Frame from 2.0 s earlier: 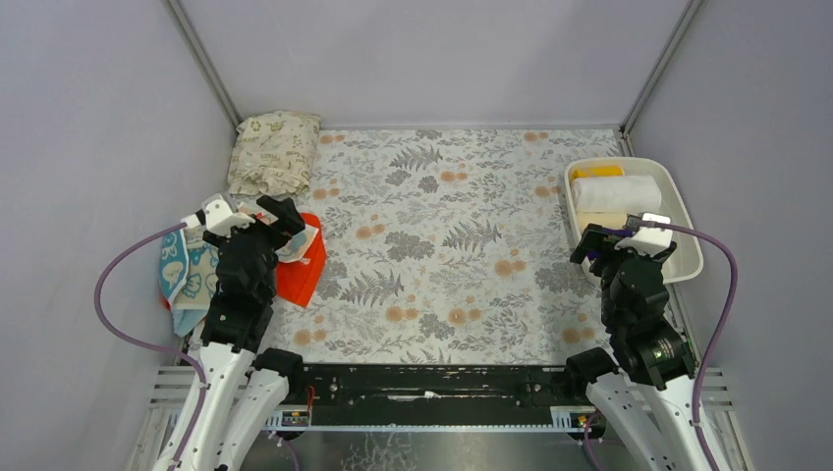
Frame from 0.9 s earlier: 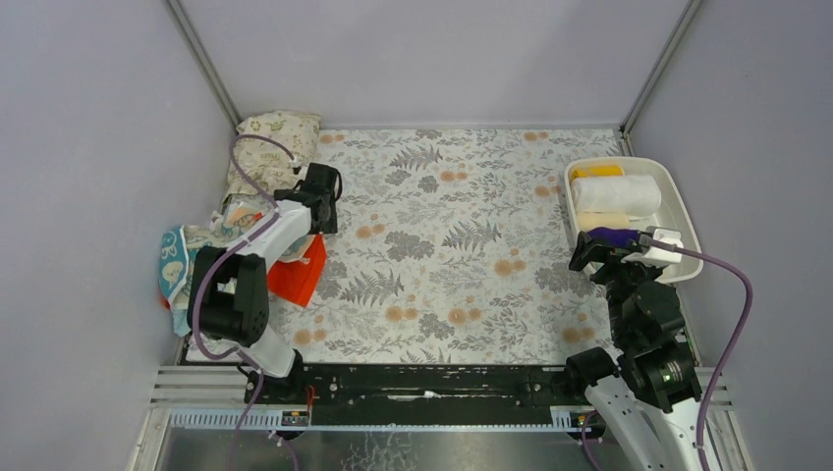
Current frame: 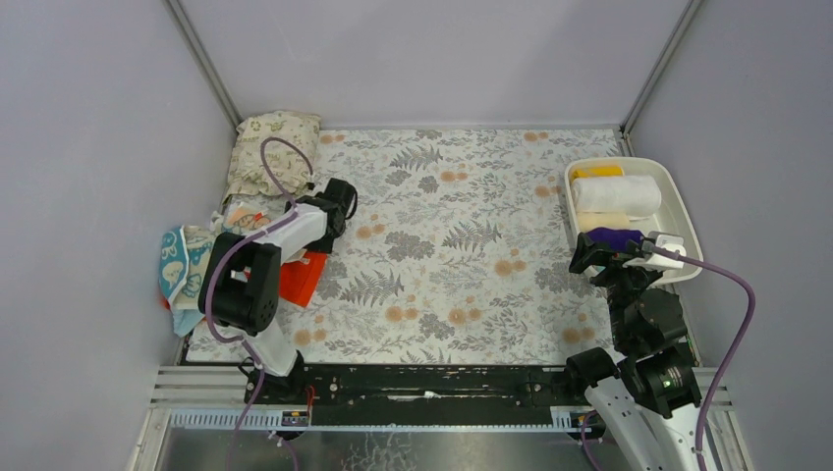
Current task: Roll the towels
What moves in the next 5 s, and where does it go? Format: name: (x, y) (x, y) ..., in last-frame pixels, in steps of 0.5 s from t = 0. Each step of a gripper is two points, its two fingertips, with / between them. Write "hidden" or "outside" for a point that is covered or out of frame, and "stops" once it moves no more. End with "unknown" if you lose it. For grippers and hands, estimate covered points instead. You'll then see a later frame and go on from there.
teal and cream bunny towel: (211, 261) (211, 261) (211, 261) (296, 209) (443, 175) (505, 223) (504, 223) (487, 225) (458, 241) stops
robot's left gripper: (277, 243)/(304, 248) (273, 252)/(293, 261) (268, 235)/(270, 236) (290, 132)/(292, 132) (444, 162)/(454, 165) (446, 243)/(469, 253) (442, 233)/(451, 233) (408, 244)/(412, 243) (345, 279)/(351, 277) (357, 246)/(369, 240) (363, 259)/(374, 254)
robot's right gripper: (582, 232)/(626, 239) (582, 233)/(627, 239) (582, 233)/(627, 239) (582, 233)/(627, 239) (582, 233)/(627, 239) (570, 230)/(614, 235) (550, 231)/(591, 233) (525, 236)/(563, 236) (495, 256)/(528, 258) (499, 258)/(533, 261) (510, 268)/(544, 275)

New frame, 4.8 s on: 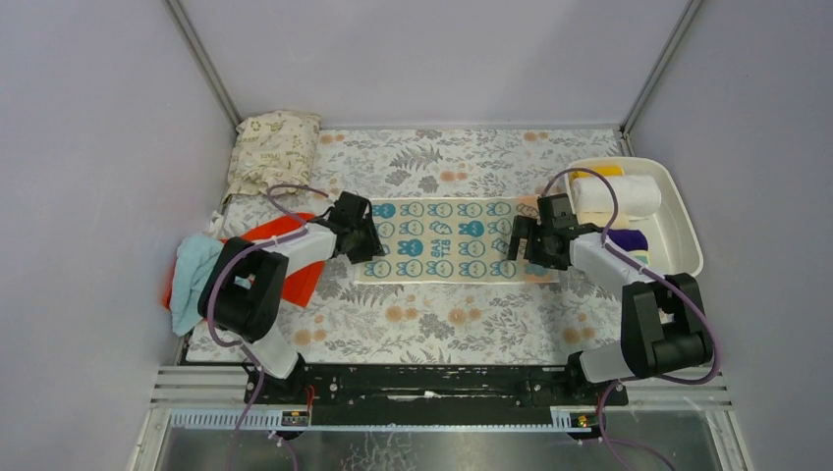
teal and cream bunny towel: (458, 241) (441, 248) (448, 251) (448, 251) (448, 251) (448, 251) (448, 251) (448, 251) (448, 238) (447, 235) (447, 245)
robot's left gripper: (369, 255)/(380, 251) (342, 271)/(358, 262) (331, 206)/(355, 203) (320, 204)/(341, 207) (326, 209)/(344, 213) (331, 207)/(347, 211) (340, 210)/(349, 212) (345, 213)/(346, 214) (343, 199)/(344, 200) (338, 198)/(339, 198) (340, 236)/(341, 235)
robot's right gripper: (509, 257)/(543, 264) (509, 269)/(542, 278) (506, 198)/(539, 198) (516, 196)/(537, 189) (517, 209)/(530, 202) (522, 207)/(528, 203) (525, 205)/(526, 205) (525, 205)/(526, 204) (528, 189)/(529, 188) (537, 181)/(538, 180) (541, 223)/(542, 223)

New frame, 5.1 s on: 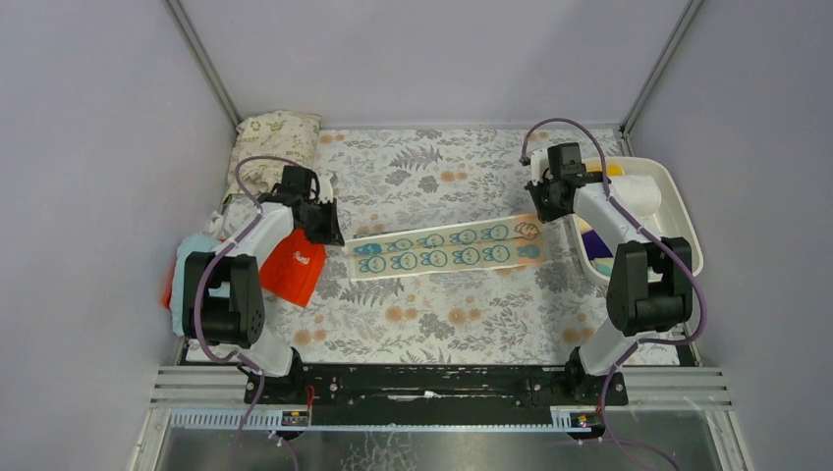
teal and cream bunny towel: (448, 248) (448, 252) (448, 252) (448, 252) (448, 252) (431, 252) (426, 252) (426, 252) (426, 252) (432, 251) (440, 249)
robot's left gripper: (340, 241)/(341, 241) (346, 257)/(347, 257) (339, 258)/(348, 257) (340, 261)/(355, 254) (368, 246)/(379, 241) (348, 253)/(358, 247) (343, 255)/(354, 249) (342, 256)/(357, 248) (334, 231)/(355, 222) (302, 220)/(339, 209) (297, 222)/(334, 209)
robot's right gripper: (542, 218)/(543, 217) (541, 231)/(542, 230) (534, 245)/(547, 242) (531, 243)/(555, 244) (512, 241)/(533, 243) (507, 242)/(527, 245) (496, 223)/(514, 225) (502, 226)/(521, 228) (514, 239)/(533, 239) (514, 247)/(529, 246) (522, 245)/(524, 245)

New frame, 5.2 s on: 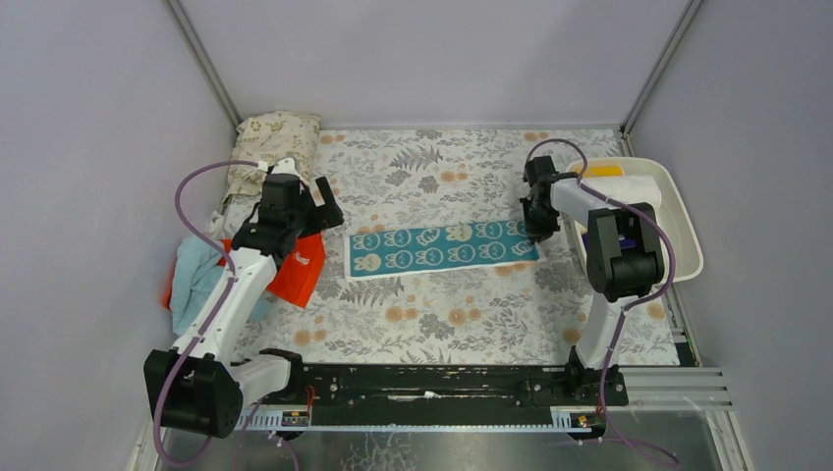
teal and cream bunny towel: (442, 248) (463, 242) (450, 242) (436, 243) (430, 244) (424, 246) (424, 245) (424, 245) (423, 245) (417, 247) (407, 253)
robot's left gripper: (301, 223)/(338, 211) (313, 229)/(349, 219) (319, 235)/(354, 225) (322, 238)/(356, 227) (342, 253)/(369, 239) (373, 263)/(380, 258) (375, 262)/(381, 258) (375, 262)/(382, 258) (376, 262)/(382, 258) (364, 267)/(377, 259) (340, 278)/(363, 264)
robot's right gripper: (535, 242)/(537, 242) (558, 216)/(559, 215) (471, 222)/(473, 222) (423, 228)/(424, 228) (407, 238)/(408, 237) (396, 240)/(397, 240) (391, 239)/(393, 238) (387, 246)/(389, 246) (382, 242)/(383, 242) (378, 242)/(385, 242) (383, 225)/(399, 222)

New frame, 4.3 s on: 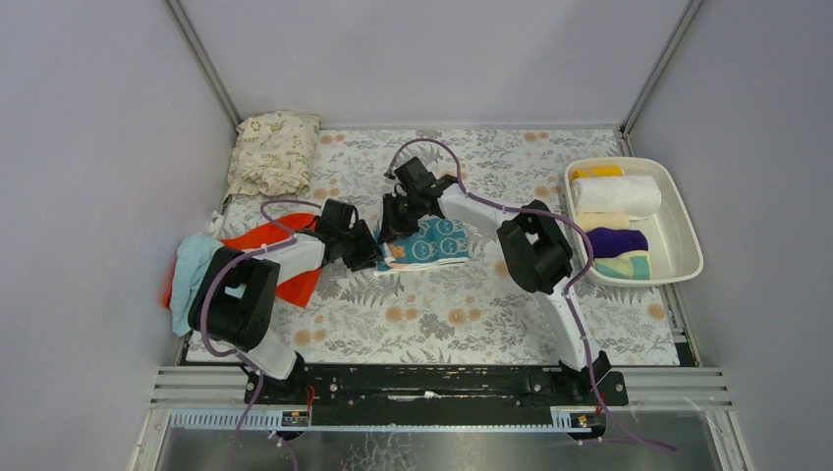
teal and cream bunny towel: (422, 245) (411, 250) (401, 256) (400, 256) (402, 256) (401, 258) (402, 261) (410, 264) (416, 265) stops
robot's left gripper: (373, 262)/(383, 256) (348, 276)/(367, 265) (336, 261)/(360, 246) (364, 255)/(373, 250) (352, 275)/(361, 267) (357, 239)/(368, 229) (355, 251)/(362, 243) (391, 223)/(409, 214) (405, 208)/(435, 206) (378, 260)/(405, 254) (394, 246)/(407, 244)
robot's right gripper: (379, 242)/(383, 243) (379, 233)/(394, 232) (410, 236)/(425, 235) (407, 239)/(418, 241) (430, 260)/(439, 264) (413, 210)/(421, 214) (426, 231)/(432, 237) (437, 268)/(444, 273) (433, 296)/(445, 295) (440, 287)/(451, 284) (441, 293)/(452, 288)

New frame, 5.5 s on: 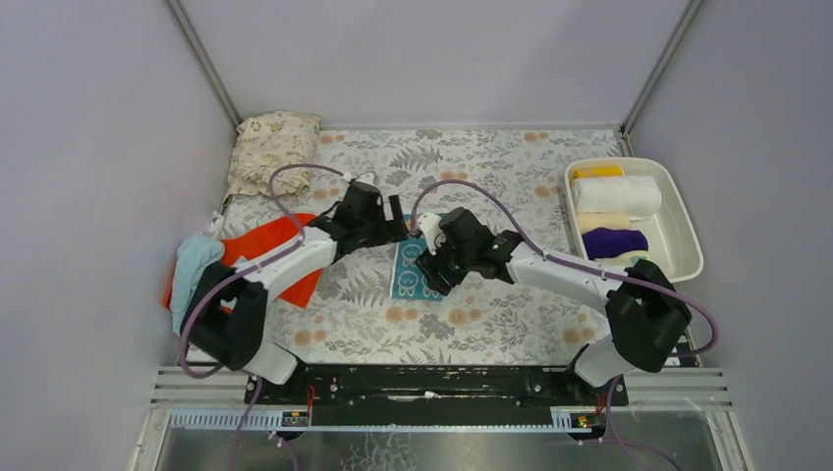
teal and cream bunny towel: (420, 256) (420, 256) (418, 257) (407, 270) (398, 278) (400, 276) (403, 274) (405, 271) (408, 266) (411, 265) (408, 274)
robot's left gripper: (373, 237)/(405, 231) (334, 259)/(368, 242) (336, 292)/(367, 271) (344, 297)/(371, 272) (349, 300)/(368, 281) (357, 293)/(366, 285) (341, 302)/(363, 280) (354, 308)/(372, 290) (366, 296)/(377, 283) (372, 288)/(382, 276) (373, 286)/(384, 272)
robot's right gripper: (430, 286)/(442, 269) (430, 300)/(437, 283) (429, 304)/(434, 290) (404, 314)/(406, 310) (397, 317)/(398, 316) (397, 314)/(399, 313) (399, 311)/(400, 311) (398, 310)/(400, 311) (397, 303)/(403, 303) (395, 302)/(407, 290) (398, 300)/(400, 297)

